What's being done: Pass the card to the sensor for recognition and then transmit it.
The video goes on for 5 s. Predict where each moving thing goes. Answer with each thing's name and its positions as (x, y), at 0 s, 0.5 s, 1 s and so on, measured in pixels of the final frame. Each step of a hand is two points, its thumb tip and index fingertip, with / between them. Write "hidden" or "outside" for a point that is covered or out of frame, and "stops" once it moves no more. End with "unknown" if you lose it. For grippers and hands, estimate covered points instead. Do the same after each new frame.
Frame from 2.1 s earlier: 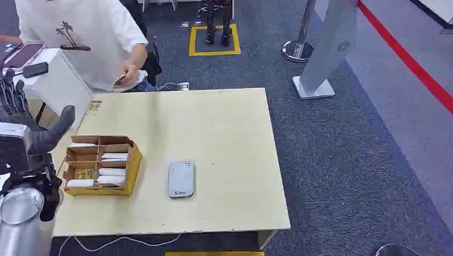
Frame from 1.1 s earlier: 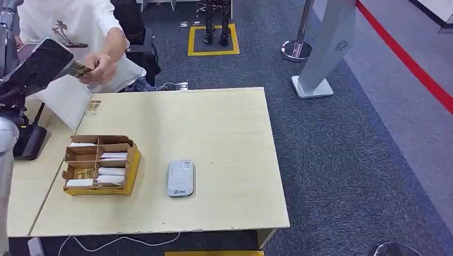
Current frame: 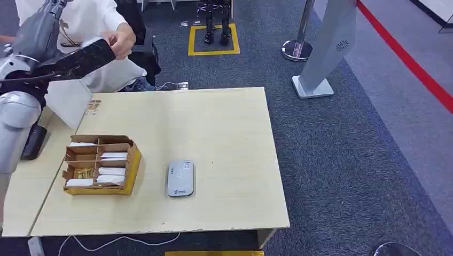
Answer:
dark gold card: (98, 38) (101, 54) (92, 58) (124, 89) (146, 129) (164, 163) (165, 170) (161, 182) (154, 165) (147, 149) (162, 147)
left robot hand: (79, 50)/(68, 0) (91, 58)/(91, 52) (83, 64)/(87, 50) (120, 93)/(118, 83) (144, 132)/(141, 122) (162, 165)/(160, 155) (164, 172)/(163, 162) (160, 185)/(157, 175) (154, 168)/(150, 159) (148, 151)/(143, 143) (161, 150)/(156, 140)
human hand on the right: (105, 35)/(108, 44) (105, 50)/(110, 54) (111, 55)/(113, 63) (108, 97)/(112, 105) (67, 62)/(63, 72) (34, 33)/(23, 45) (35, 33)/(22, 47) (34, 33)/(22, 49) (27, 34)/(17, 51) (20, 35)/(13, 54) (21, 34)/(12, 54)

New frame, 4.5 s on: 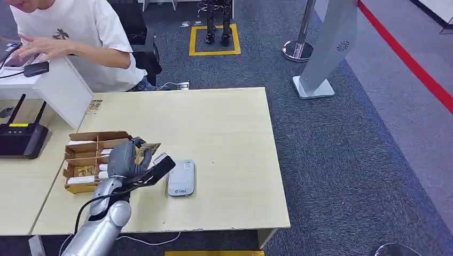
dark gold card: (147, 149) (162, 147) (175, 152) (185, 164) (188, 168) (187, 166) (184, 166) (175, 169) (171, 168) (128, 131) (76, 95)
left robot hand: (148, 151)/(143, 143) (161, 150)/(156, 140) (174, 155)/(169, 145) (184, 168)/(179, 158) (187, 171)/(183, 162) (186, 169)/(182, 160) (183, 169)/(179, 160) (175, 172)/(171, 163) (170, 172)/(166, 162) (128, 135)/(123, 125) (76, 99)/(69, 90)
human hand on the right: (20, 35)/(13, 54) (21, 34)/(12, 54) (21, 33)/(12, 53) (22, 32)/(11, 53) (26, 29)/(10, 45) (34, 23)/(8, 30) (36, 25)/(9, 32) (44, 37)/(28, 44) (84, 96)/(106, 107) (109, 113)/(134, 131) (86, 93)/(93, 107)

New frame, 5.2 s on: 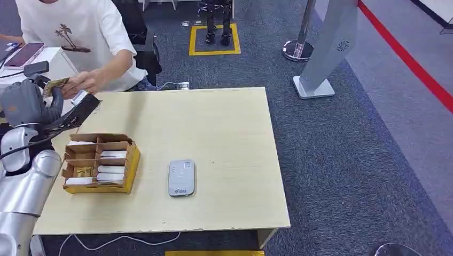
dark gold card: (57, 86) (66, 89) (75, 93) (84, 96) (92, 102) stops
left robot hand: (56, 89)/(48, 81) (57, 91)/(35, 73) (58, 93)/(23, 65) (59, 95)/(10, 57) (62, 118)/(36, 63) (65, 162)/(58, 106) (54, 192)/(45, 138) (49, 207)/(42, 155) (57, 208)/(52, 157) (73, 204)/(68, 155) (82, 202)/(78, 154)
human hand on the right: (66, 82)/(62, 91) (72, 84)/(71, 92) (79, 85)/(80, 93) (86, 87)/(89, 94) (90, 98)/(92, 105) (52, 47)/(45, 51) (39, 44)/(23, 37) (40, 46)/(25, 35) (42, 51)/(25, 40) (37, 40)/(23, 45) (34, 35)/(23, 48)

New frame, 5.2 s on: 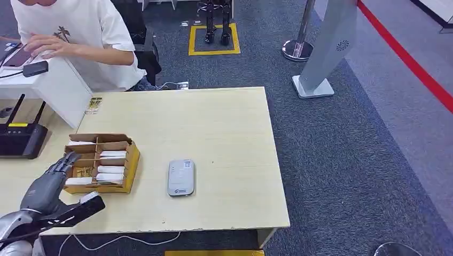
pale beige card: (108, 182) (108, 182) (108, 182) (108, 182) (108, 182) (108, 182) (107, 182) (104, 178) (87, 163) (70, 148) (38, 119)
left robot hand: (84, 202)/(80, 154) (88, 204)/(86, 158) (95, 204)/(92, 158) (101, 204)/(98, 157) (102, 202)/(98, 156) (100, 196)/(97, 161) (96, 189)/(96, 168) (90, 179)/(92, 171) (71, 164)/(73, 155) (53, 148)/(54, 140) (18, 119)/(21, 113)
human hand on the right: (34, 35)/(24, 48) (34, 35)/(25, 49) (37, 45)/(23, 42) (38, 49)/(24, 37) (38, 49)/(25, 36) (33, 44)/(20, 39) (24, 36)/(12, 44) (17, 29)/(5, 48) (16, 30)/(5, 50) (15, 30)/(4, 52) (19, 28)/(11, 50)

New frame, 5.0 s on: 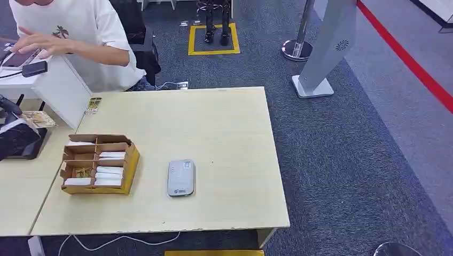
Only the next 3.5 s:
pale beige card: (38, 119) (13, 97) hidden hidden hidden (87, 94) (90, 99) (93, 105)
left robot hand: (18, 119)/(21, 113) outside (14, 74)/(8, 64) (46, 65)/(49, 59) (62, 63)/(65, 56) (66, 62)/(46, 29) (95, 122)/(71, 84) (125, 182)/(96, 139)
human hand on the right: (19, 28)/(11, 50) (22, 29)/(16, 50) (42, 64)/(46, 95) (59, 65)/(65, 77) (75, 64)/(78, 76) (86, 86)/(90, 94) (84, 80)/(83, 83) (81, 74)/(76, 73)

